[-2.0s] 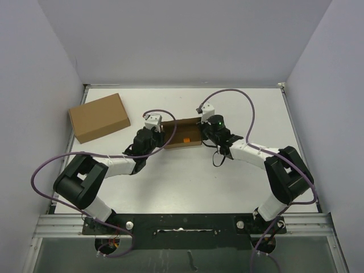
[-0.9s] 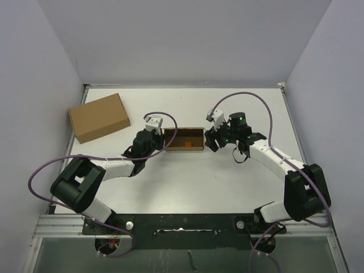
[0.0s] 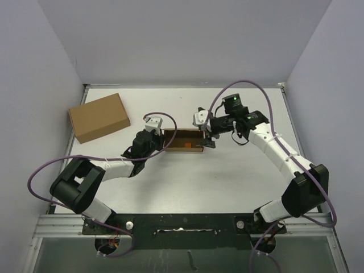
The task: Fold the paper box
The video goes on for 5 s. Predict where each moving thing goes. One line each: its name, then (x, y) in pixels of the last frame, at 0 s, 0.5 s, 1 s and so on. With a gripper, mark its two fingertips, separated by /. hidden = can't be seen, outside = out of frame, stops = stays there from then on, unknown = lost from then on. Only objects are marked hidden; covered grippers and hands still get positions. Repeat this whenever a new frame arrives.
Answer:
robot's left gripper: (164, 136)/(165, 136) (165, 136)/(166, 136) (162, 138)/(170, 140) (157, 143)/(165, 145) (167, 136)/(171, 136) (171, 129)/(175, 128) (174, 133)/(176, 132) (173, 138)/(176, 137) (173, 137)/(176, 137) (177, 131)/(180, 130) (184, 134)/(187, 133)
robot's right gripper: (196, 144)/(193, 124) (192, 136)/(192, 129) (193, 136)/(192, 133) (193, 142)/(192, 139) (200, 156)/(198, 146) (199, 143)/(199, 133) (197, 131)/(198, 127) (198, 134)/(198, 133) (207, 130)/(209, 127) (211, 138)/(212, 138) (206, 137)/(207, 138)

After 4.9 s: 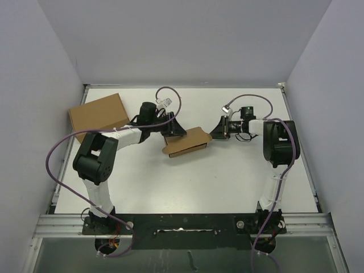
brown paper box with flaps: (187, 142) (184, 145) (183, 146) (176, 149) (172, 150) (165, 151) (165, 152) (164, 154) stops
robot's left gripper: (183, 134)/(186, 133) (185, 135)/(188, 134) (184, 135)/(187, 134) (184, 136)/(187, 135) (184, 137)/(187, 136) (183, 136)/(186, 135) (174, 141)/(179, 140) (145, 141)/(155, 138) (146, 147)/(156, 143) (145, 148)/(154, 144) (145, 152)/(154, 148)
robot's right gripper: (207, 137)/(208, 137) (203, 139)/(205, 141) (203, 140)/(205, 142) (198, 143)/(200, 146) (188, 149)/(191, 152) (196, 143)/(199, 147) (187, 150)/(191, 153) (186, 150)/(190, 154) (191, 153)/(194, 156) (189, 151)/(194, 152) (184, 151)/(191, 151)

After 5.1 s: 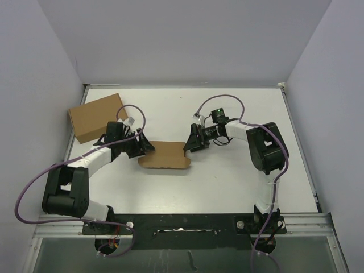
brown paper box with flaps: (164, 155) (165, 156) (167, 156) (167, 156) (167, 156) (167, 156) (167, 156) (167, 155) (170, 150) stops
robot's left gripper: (145, 153)/(154, 148) (145, 154)/(154, 150) (144, 153)/(153, 149) (136, 151)/(149, 147) (136, 148)/(149, 145) (137, 151)/(150, 146) (140, 151)/(150, 145) (139, 154)/(151, 148) (147, 154)/(156, 147) (155, 152)/(162, 144) (158, 146)/(162, 141)
robot's right gripper: (184, 150)/(190, 151) (184, 153)/(190, 153) (187, 151)/(194, 150) (187, 142)/(191, 133) (181, 148)/(185, 139) (189, 144)/(192, 142) (188, 145)/(192, 144) (186, 146)/(188, 147) (189, 146)/(191, 147) stops

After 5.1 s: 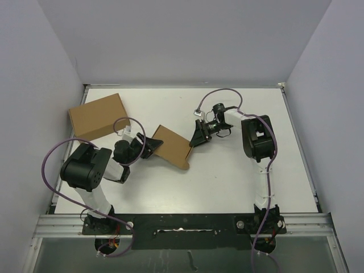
brown paper box with flaps: (171, 147) (168, 142) (157, 144) (150, 147) hidden (162, 143) (161, 141) (160, 139) (163, 138) stops
robot's left gripper: (159, 145)/(162, 141) (154, 139)/(159, 135) (141, 125)/(151, 126) (151, 134)/(159, 141) (160, 139)/(169, 152) (167, 143)/(176, 156) (166, 137)/(176, 149) (166, 128)/(177, 140) (167, 130)/(179, 141) (168, 132)/(182, 143) (131, 111)/(146, 111)
robot's right gripper: (189, 146)/(192, 146) (196, 136)/(200, 136) (201, 134)/(204, 134) (209, 130)/(212, 131) (211, 128)/(214, 130) (211, 128)/(214, 129) (209, 130)/(212, 131) (207, 131)/(210, 132) (192, 153)/(192, 153) (181, 147)/(181, 147) (180, 143)/(180, 143)

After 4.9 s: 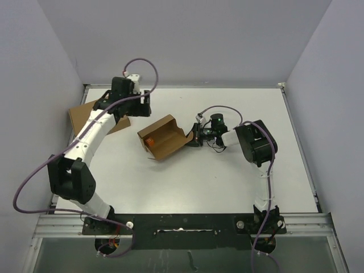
brown paper box with flaps: (164, 138) (164, 138) (166, 137) (180, 142) (191, 145) (189, 145) (185, 146) (186, 148) stops
small orange cube: (150, 142) (150, 142) (156, 146) hidden hidden hidden hidden hidden hidden hidden hidden
robot's left gripper: (135, 111)/(151, 112) (139, 121)/(148, 120) (150, 129)/(158, 129) (160, 138)/(168, 138) (168, 143)/(176, 144) (168, 143)/(176, 143) (170, 144)/(178, 143) (172, 146)/(179, 145) (172, 148)/(179, 147) (170, 148)/(178, 147) (167, 146)/(176, 145)
robot's right gripper: (180, 143)/(180, 144) (179, 141)/(180, 142) (180, 140)/(180, 140) (185, 143)/(185, 144) (193, 145)/(194, 146) (193, 146)/(194, 146) (191, 147)/(191, 147) (191, 145)/(191, 145) (188, 146)/(189, 145) (189, 148)/(190, 147) (189, 149)/(190, 148)

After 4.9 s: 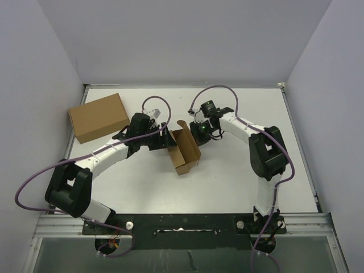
brown paper box with flaps: (184, 150) (186, 150) (189, 150) (190, 149) (189, 150) (190, 152) (198, 155) stops
robot's left gripper: (166, 146)/(176, 144) (168, 149)/(175, 147) (171, 145)/(178, 144) (175, 142)/(182, 142) (178, 142)/(185, 142) (180, 145)/(187, 144) (181, 144)/(188, 143) (180, 143)/(189, 142) (178, 142)/(188, 141) (179, 146)/(188, 146) (177, 146)/(187, 146)
robot's right gripper: (190, 149)/(191, 148) (190, 149)/(191, 149) (200, 147)/(201, 146) (202, 144)/(203, 144) (197, 138)/(198, 138) (190, 138)/(191, 138) (197, 136)/(197, 136) (214, 144)/(217, 135) (223, 148)/(229, 151) (220, 156)/(222, 157) (221, 150)/(222, 151)

